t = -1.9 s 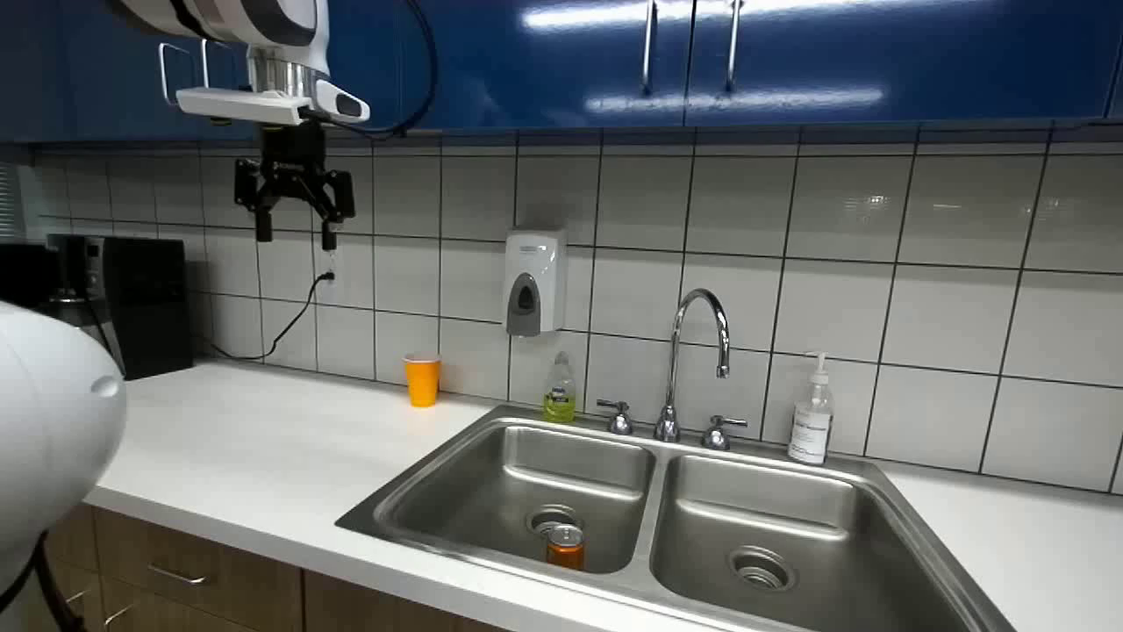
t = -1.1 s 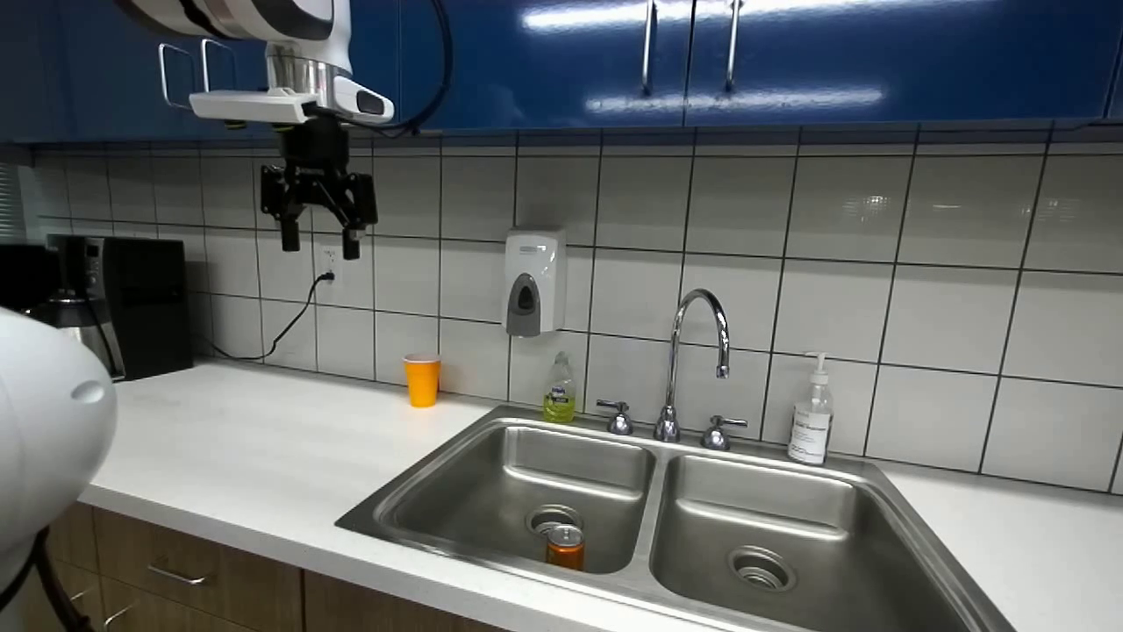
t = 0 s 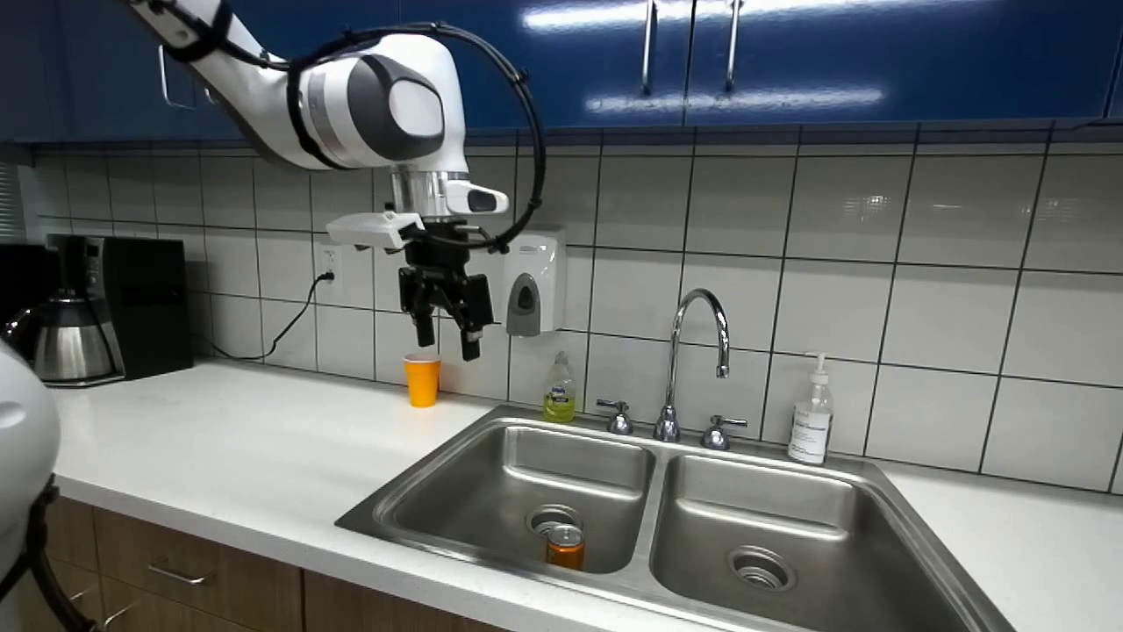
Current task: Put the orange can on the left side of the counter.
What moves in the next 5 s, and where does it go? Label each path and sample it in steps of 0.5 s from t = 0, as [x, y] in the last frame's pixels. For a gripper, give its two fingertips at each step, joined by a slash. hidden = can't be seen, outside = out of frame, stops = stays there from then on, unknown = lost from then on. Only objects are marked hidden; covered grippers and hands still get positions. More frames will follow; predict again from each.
gripper: [472, 358]/[428, 346] [519, 421]/[478, 404] [548, 461]/[508, 442] [551, 496]/[514, 473] [561, 520]/[525, 494] [575, 534]/[539, 507] [579, 547]/[543, 519] [582, 558]/[546, 530] stops

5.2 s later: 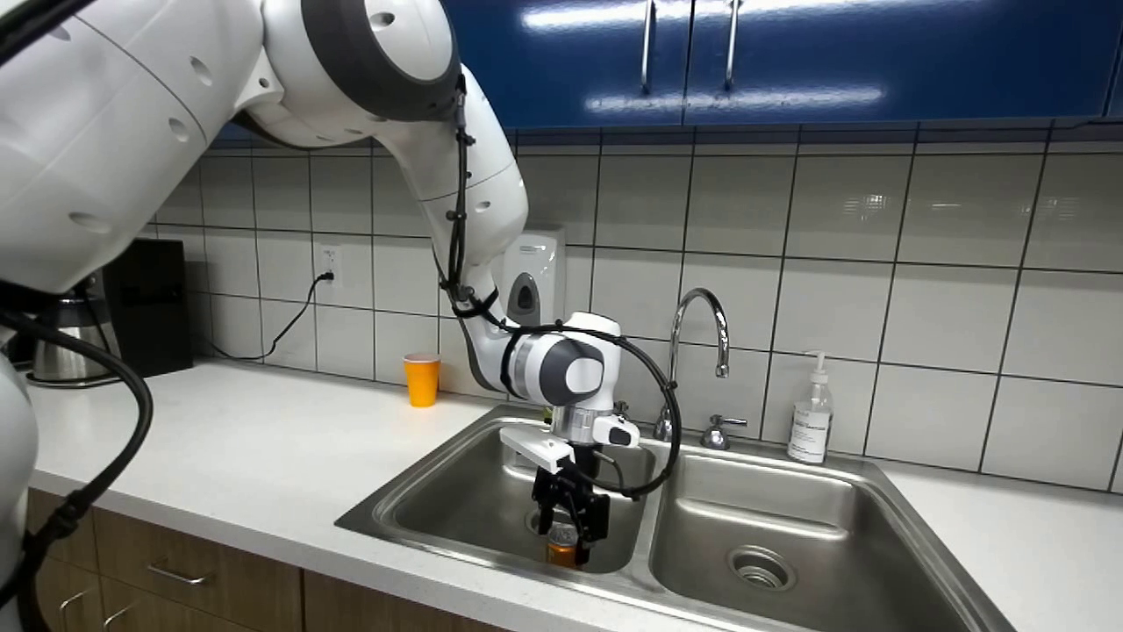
orange can: [565, 555] [565, 555] [565, 555] [544, 533] [509, 497] [474, 460] [410, 435] [339, 413] [299, 412] [294, 422] [297, 428]
gripper: [581, 563]/[544, 537] [581, 562]/[544, 536] [574, 563]/[549, 545] [566, 553]/[540, 536] [539, 503]/[513, 489] [492, 453]/[464, 443] [424, 403]/[392, 397] [354, 391]/[318, 388] [314, 396]/[276, 395] [312, 407]/[276, 407] [315, 415]/[279, 415]

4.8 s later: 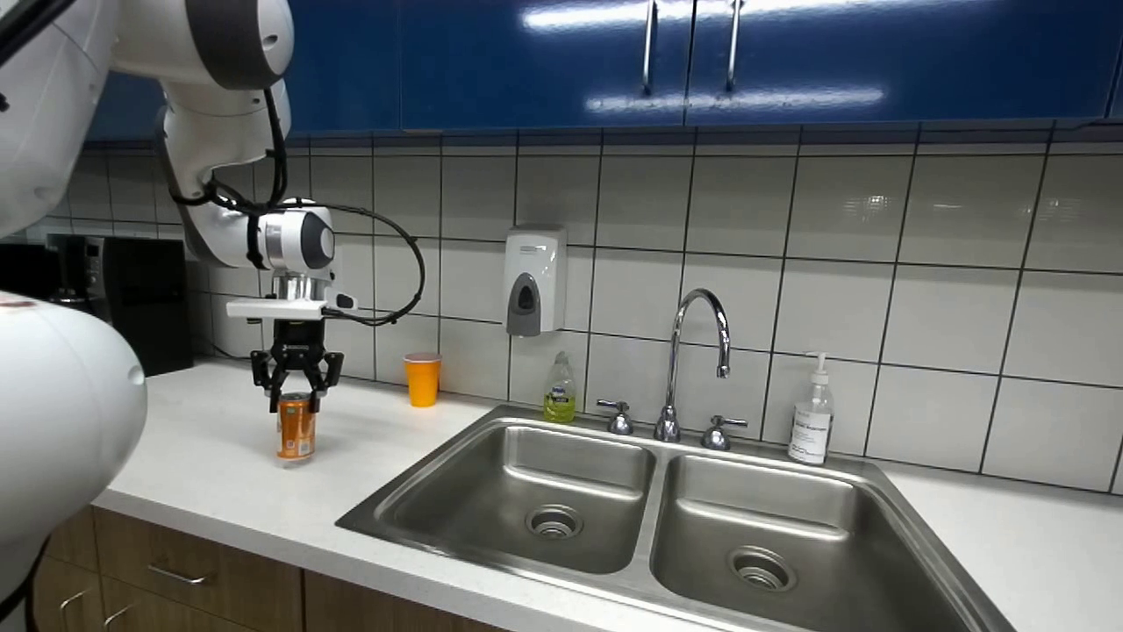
gripper: [314, 412]/[278, 411] [314, 419]/[278, 419] [323, 411]/[274, 410] [323, 370]/[270, 369] [312, 342]/[258, 340] [316, 339]/[265, 335] [346, 348]/[291, 340] [356, 347]/[299, 337] stops

